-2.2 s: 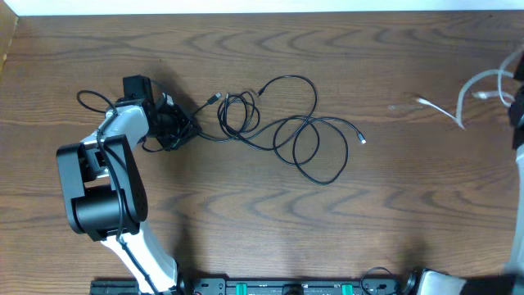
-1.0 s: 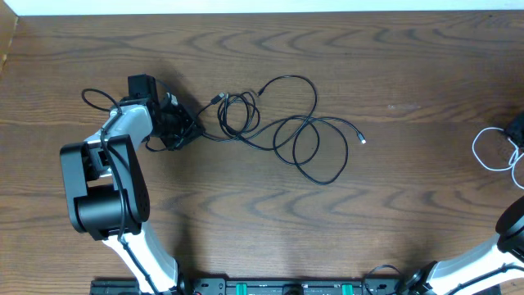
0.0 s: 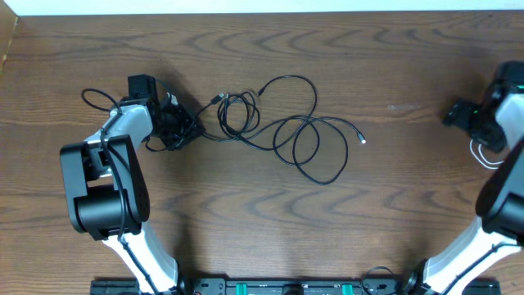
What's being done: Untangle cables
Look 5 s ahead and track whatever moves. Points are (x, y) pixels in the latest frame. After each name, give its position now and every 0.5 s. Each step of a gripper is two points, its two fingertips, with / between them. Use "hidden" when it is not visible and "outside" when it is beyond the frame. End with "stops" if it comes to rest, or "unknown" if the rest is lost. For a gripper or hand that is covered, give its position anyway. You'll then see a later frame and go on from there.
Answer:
robot's right gripper: (449, 125)/(485, 145) (446, 129)/(483, 146) (466, 121)/(506, 142) (518, 151)/outside (499, 145)/(522, 181) (464, 126)/(491, 151) (446, 120)/(480, 140) (398, 110)/(427, 120) (308, 104)/(338, 102) (231, 119)/(266, 108) (235, 126)/(266, 118)

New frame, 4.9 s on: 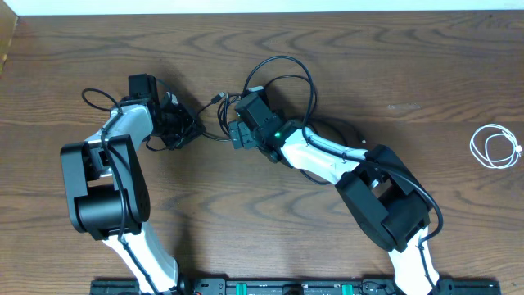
black cable: (278, 136) (278, 135) (277, 130) (275, 124) (272, 123) (268, 126) (267, 130) (269, 134) (262, 143) stops
black cable: (271, 118) (271, 117) (268, 109) (268, 99) (282, 94) (306, 89) (319, 93) (326, 102) (318, 116) (317, 120) (316, 120)
robot's right gripper: (234, 128)/(268, 119) (240, 118)/(242, 117) (230, 90)/(230, 90) (230, 60)/(230, 60) (275, 39)/(275, 39) (318, 36)/(318, 36) (327, 60)/(327, 60) (344, 85)/(344, 85) (317, 131)/(317, 131) (290, 162)/(296, 157) (261, 187)/(279, 167)

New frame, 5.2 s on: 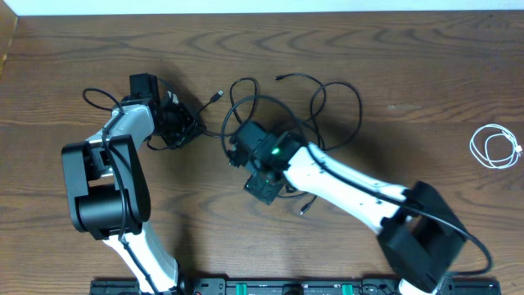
black cable: (262, 143) (262, 143) (262, 144) (263, 144) (269, 143) (274, 142) (281, 142) (289, 141) (293, 141) stops
black cable: (315, 120) (315, 119) (314, 119) (314, 119) (320, 119) (327, 120) (332, 121) (335, 124) stops
robot's left gripper: (202, 130)/(203, 129) (202, 130)/(203, 129) (202, 131)/(204, 128) (202, 131)/(204, 128) (202, 131)/(204, 128) (202, 131)/(204, 128) (202, 131)/(204, 128) (202, 131)/(204, 128) (202, 131)/(204, 128) (180, 131)/(197, 114) (226, 123)/(249, 120)
robot's right gripper: (258, 193)/(272, 173) (267, 205)/(275, 186) (271, 197)/(272, 193) (271, 199)/(273, 194) (276, 204)/(278, 199) (287, 200)/(287, 200) (326, 183)/(333, 176) (320, 160)/(341, 138) (343, 138)/(364, 119) (338, 132)/(358, 113) (339, 132)/(360, 114)

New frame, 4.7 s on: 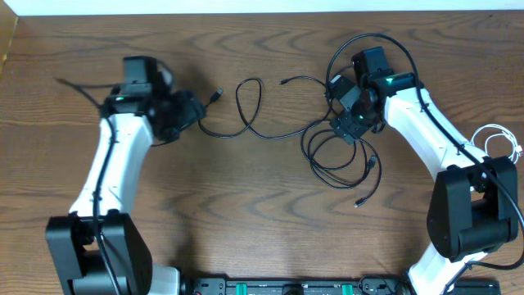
robot's left gripper: (183, 123)/(205, 110) (249, 125)/(272, 129) (275, 126)/(297, 140) (277, 130)/(297, 144) (283, 132)/(287, 135) (283, 134)/(284, 135) (271, 123)/(273, 123) (241, 115)/(243, 115) (234, 121)/(238, 121) stops
robot's right gripper: (337, 132)/(358, 112) (341, 137)/(361, 120) (334, 144)/(357, 124) (328, 143)/(351, 122) (328, 143)/(351, 122) (328, 143)/(351, 122) (328, 141)/(351, 119) (309, 115)/(337, 110) (315, 96)/(327, 97) (317, 102)/(329, 107) (318, 103)/(325, 106)

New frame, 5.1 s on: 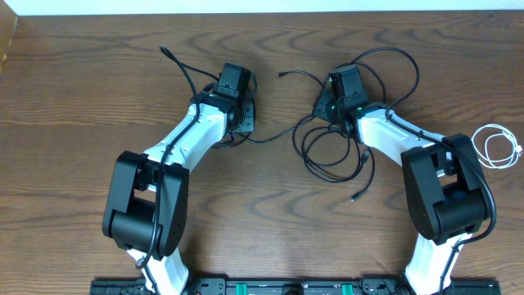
black cable: (288, 140) (288, 140) (290, 141) (292, 142) (294, 144) (295, 145) (295, 145) (295, 145) (295, 145) (297, 148) (297, 152)
black cable: (335, 122) (332, 122) (330, 121) (328, 120) (325, 121) (321, 123) (321, 123) (321, 123) (320, 123) (319, 125) (318, 128)
robot's right gripper: (319, 103)/(324, 106) (322, 104)/(322, 104) (311, 73)/(311, 73) (304, 78)/(304, 78) (299, 97)/(299, 97) (292, 111)/(292, 111) (291, 111)/(291, 111) (290, 111)/(290, 111) (279, 121)/(280, 121) (274, 132)/(277, 132) (264, 133)/(286, 130)

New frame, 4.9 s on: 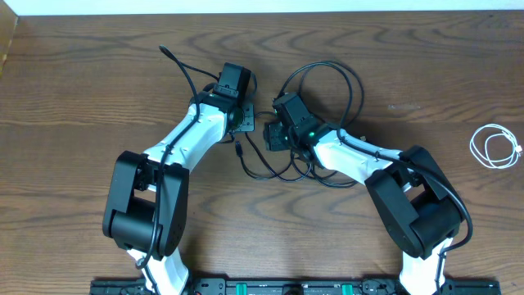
black cable: (296, 152) (298, 152) (298, 152) (293, 147) (315, 125) (315, 123) (325, 129) (327, 134) (327, 133) (326, 132) (320, 134)
black cable: (318, 128) (318, 127) (318, 125) (325, 122) (323, 102) (332, 70) (358, 70) (373, 72) (373, 73) (365, 74) (350, 74)
robot's left gripper: (235, 121)/(240, 121) (235, 121)/(240, 121) (235, 121)/(240, 121) (235, 121)/(240, 121) (233, 121)/(238, 121) (233, 121)/(237, 120) (233, 123)/(242, 123) (259, 127)/(281, 135) (287, 138)/(313, 150) (312, 131)/(336, 145) (304, 117)/(331, 130)
robot's right gripper: (265, 133)/(285, 131) (265, 127)/(281, 125) (267, 119)/(286, 116) (282, 121)/(282, 121) (284, 64)/(284, 64) (334, 30)/(334, 30) (383, 28)/(383, 28) (392, 36)/(392, 36) (391, 36)/(391, 36) (375, 37)/(375, 37) (356, 30)/(356, 30)

